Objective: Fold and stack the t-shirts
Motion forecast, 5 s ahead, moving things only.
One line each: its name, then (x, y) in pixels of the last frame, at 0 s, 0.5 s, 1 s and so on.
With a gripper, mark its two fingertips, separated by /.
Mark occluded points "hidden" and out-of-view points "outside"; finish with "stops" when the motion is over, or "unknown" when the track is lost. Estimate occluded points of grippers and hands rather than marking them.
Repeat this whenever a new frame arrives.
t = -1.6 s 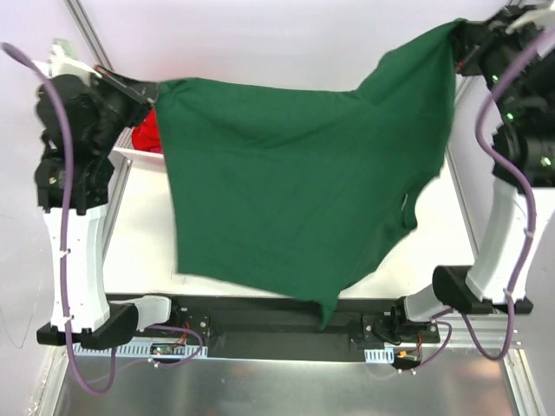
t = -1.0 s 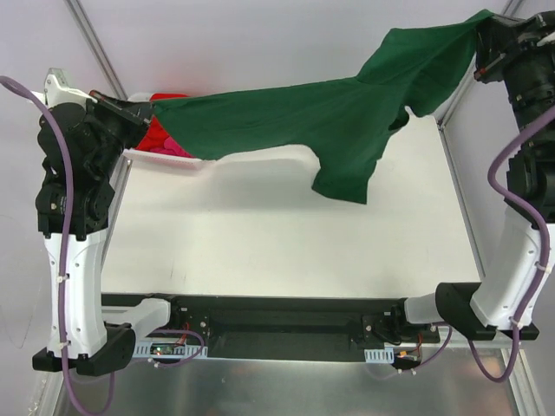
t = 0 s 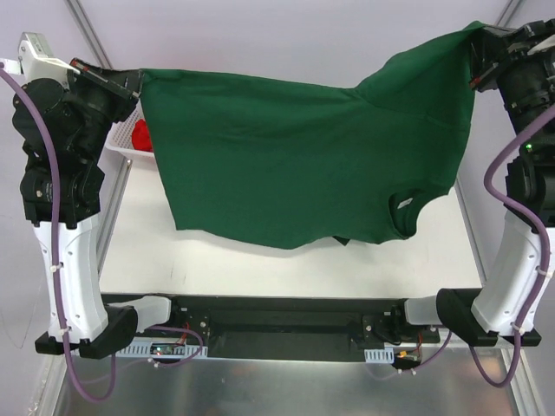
green t-shirt: (312, 151) (318, 179) (324, 206) (323, 222) (311, 216) (301, 209) (305, 195) stops
robot's left gripper: (138, 70)/(139, 70) (132, 85)/(133, 85) (99, 126)/(99, 125) (95, 115)/(95, 115) (184, 144)/(184, 143) (216, 127)/(216, 127) (222, 115)/(222, 114) (225, 114)/(225, 113) (225, 117)/(225, 116) (225, 116)/(226, 115) (213, 94)/(231, 80)
robot's right gripper: (476, 24)/(477, 24) (492, 36)/(492, 36) (546, 100)/(546, 100) (550, 84)/(551, 84) (407, 116)/(407, 116) (382, 112)/(382, 112) (382, 95)/(382, 95) (381, 101)/(381, 101) (386, 98)/(386, 98) (385, 109)/(385, 109) (378, 88)/(403, 89)

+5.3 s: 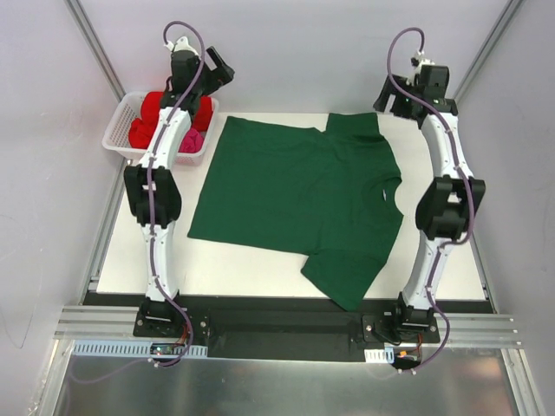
robot's left gripper: (211, 84)/(234, 71) (228, 193)/(253, 183) (217, 226)/(242, 212) (220, 226)/(242, 210) (228, 238)/(251, 223) (203, 189)/(229, 175) (207, 245)/(222, 229) (194, 251)/(205, 238) (197, 254)/(205, 244) (196, 253)/(203, 245) (196, 251)/(206, 238)
robot's right gripper: (375, 106)/(399, 112) (346, 204)/(372, 217) (344, 230)/(370, 242) (350, 230)/(377, 240) (361, 227)/(388, 236) (377, 152)/(407, 162) (378, 242)/(402, 263) (378, 258)/(402, 281) (377, 256)/(401, 278) (377, 254)/(402, 277) (381, 257)/(406, 280)

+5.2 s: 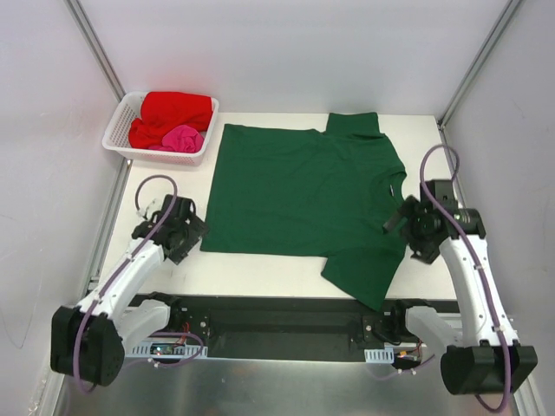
green t-shirt: (315, 198) (315, 198) (314, 197) (314, 194) (315, 187) stops
robot's left gripper: (186, 252)/(204, 232) (223, 162)/(246, 151) (238, 168)/(258, 157) (237, 162)/(254, 148) (239, 153)/(255, 139) (234, 130)/(254, 118) (211, 229)/(226, 214) (201, 244)/(210, 233) (202, 238)/(209, 230) (201, 234)/(207, 228) (202, 231)/(203, 230)
robot's right gripper: (387, 233)/(413, 254) (359, 154)/(382, 168) (356, 160)/(377, 173) (355, 156)/(375, 169) (358, 144)/(376, 159) (367, 116)/(389, 131) (374, 244)/(398, 265) (374, 260)/(397, 282) stops

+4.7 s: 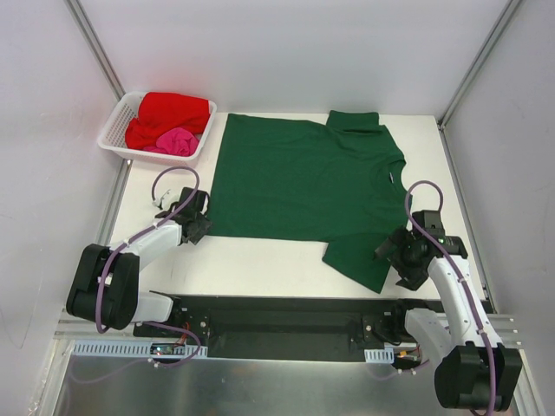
green t-shirt: (316, 185) (316, 185) (316, 185) (316, 185) (316, 186) (315, 186) (314, 184) (311, 182) (311, 180) (310, 175) (310, 172)
robot's left gripper: (200, 234)/(206, 228) (202, 230)/(203, 230) (202, 230)/(203, 230) (201, 232)/(202, 231) (201, 232)/(202, 231) (201, 232)/(202, 231) (202, 225)/(203, 224) (198, 228)/(199, 227) (195, 227)/(196, 226) (195, 222)/(195, 221) (195, 215)/(195, 214)
robot's right gripper: (375, 259)/(398, 282) (373, 264)/(394, 289) (372, 274)/(391, 292) (371, 281)/(386, 294) (376, 286)/(383, 293) (379, 288)/(379, 288) (381, 253)/(381, 253) (393, 234)/(393, 234) (402, 227)/(402, 227) (409, 221)/(409, 221) (411, 212)/(411, 212)

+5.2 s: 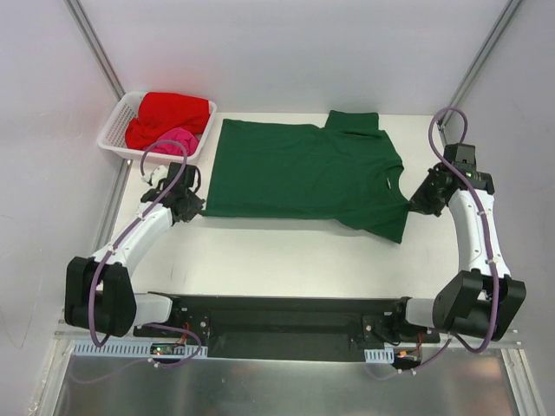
robot's left gripper: (195, 210)/(195, 210) (195, 207)/(196, 207) (196, 202)/(197, 202) (197, 198)/(197, 198) (197, 197)/(197, 197) (198, 194)/(199, 193) (200, 184)/(201, 183) (202, 177)/(203, 177) (203, 174)/(203, 173) stops
robot's right gripper: (412, 208)/(412, 208) (413, 204)/(413, 204) (412, 199)/(412, 199) (413, 196)/(413, 196) (411, 191)/(411, 191) (411, 184)/(411, 184) (410, 179)/(410, 179) (410, 173)/(410, 173) (407, 168)/(407, 168) (405, 167)/(405, 167) (403, 164)/(403, 164)

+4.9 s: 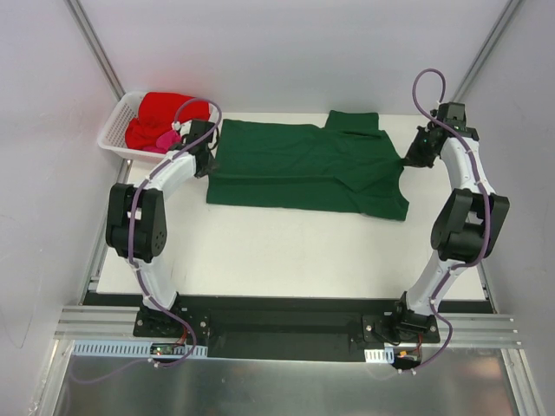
robot's left gripper: (205, 171)/(206, 171) (206, 167)/(207, 167) (207, 166)/(208, 165) (203, 169)/(217, 164) (212, 158)/(233, 151) (215, 173)/(236, 166) (216, 173)/(237, 166) (217, 178)/(238, 172) (217, 182)/(239, 176) (227, 164)/(248, 158) (225, 172)/(243, 168)
robot's right gripper: (404, 163)/(404, 163) (402, 161)/(402, 161) (401, 161)/(401, 161) (402, 155)/(402, 155) (396, 150)/(396, 150) (393, 141)/(393, 141) (388, 139)/(388, 139) (387, 131)/(387, 131) (378, 134)/(391, 141) (379, 146)/(402, 159) (373, 181)/(395, 195)

